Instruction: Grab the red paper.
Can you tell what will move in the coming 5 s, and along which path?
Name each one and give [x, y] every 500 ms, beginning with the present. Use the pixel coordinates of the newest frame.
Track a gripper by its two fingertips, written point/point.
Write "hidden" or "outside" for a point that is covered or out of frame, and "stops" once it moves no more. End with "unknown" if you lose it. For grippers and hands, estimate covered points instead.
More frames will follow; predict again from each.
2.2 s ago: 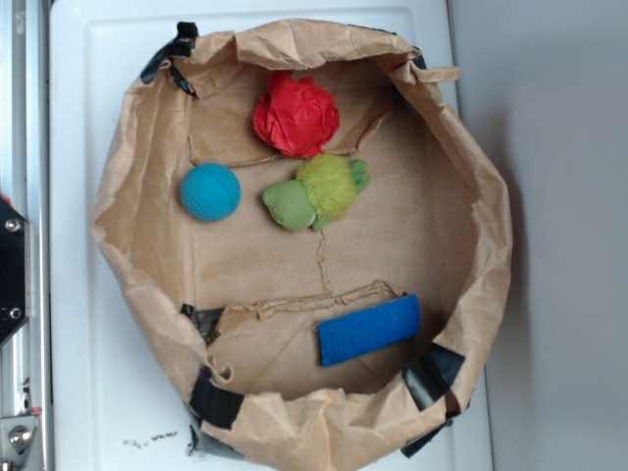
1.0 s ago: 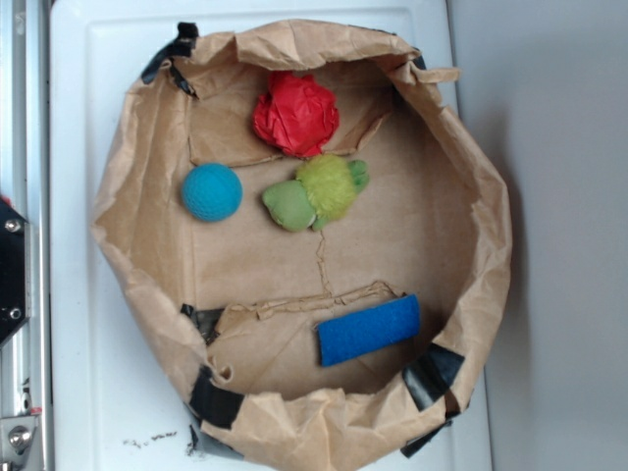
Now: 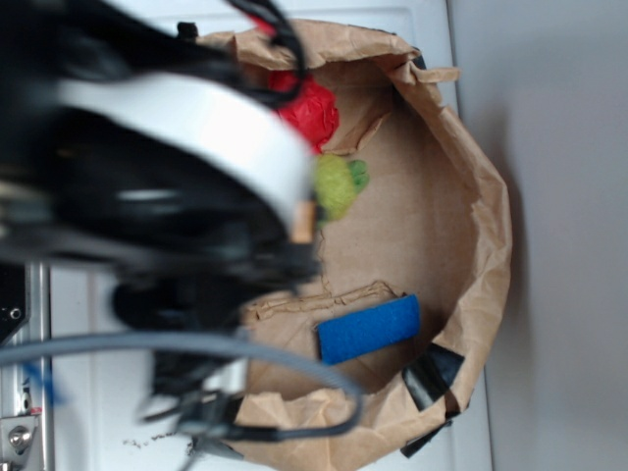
crumpled red paper: [296, 115] hidden hidden hidden hidden hidden [296, 115] [290, 112] [267, 113] [250, 116] [251, 115]
green plush toy: [315, 192] [315, 192] [315, 192] [315, 192] [315, 192] [315, 192] [315, 192] [319, 199] [326, 206] [323, 203] [318, 199]
black robot gripper: [221, 309]/[235, 172] [280, 240]/[301, 119] [292, 226]/[314, 108] [281, 227]/[300, 112] [291, 224]/[310, 112] [301, 210]/[323, 102] [293, 168]/[324, 65] [301, 166]/[324, 66] [307, 176]/[325, 77] [301, 161]/[327, 61] [283, 146]/[319, 46]

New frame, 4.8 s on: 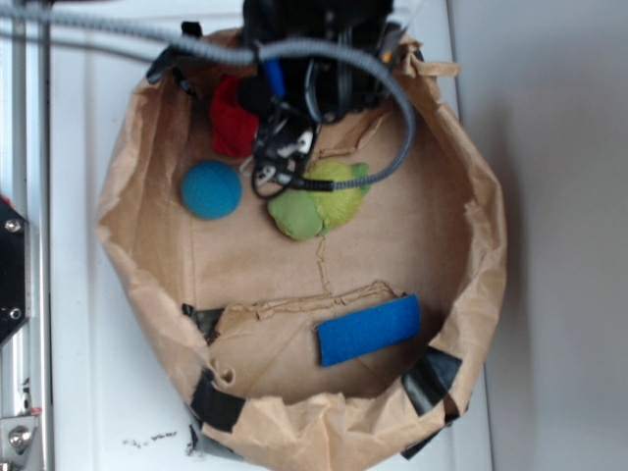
black robot gripper: [292, 145]/[327, 44] [269, 148]/[308, 49] [245, 151]/[289, 54] [251, 161]/[293, 64] [256, 171]/[298, 74] [262, 181]/[302, 83] [264, 174]/[298, 73] [261, 160]/[286, 59] [248, 153]/[263, 53] [244, 156]/[257, 55] [247, 162]/[252, 61]

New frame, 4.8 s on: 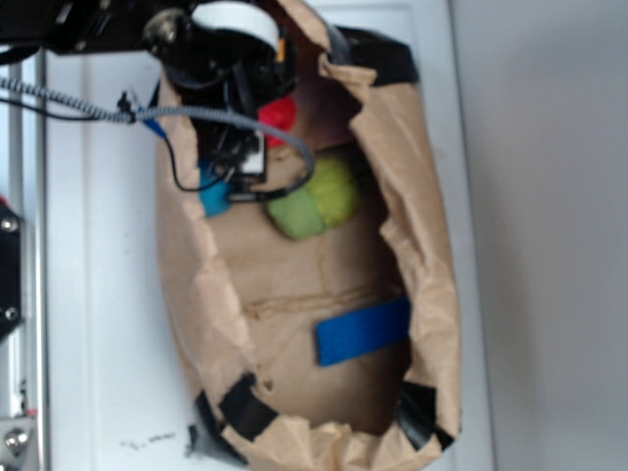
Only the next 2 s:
crumpled red paper: [256, 111] [258, 115] [256, 120] [250, 124] [243, 129]
blue dimpled ball: [205, 189] [211, 192] [216, 195] [217, 197] [219, 199]
black robot gripper: [244, 159]/[252, 57] [250, 168]/[253, 66] [254, 174]/[254, 74] [257, 176]/[257, 80] [260, 179]/[260, 86]

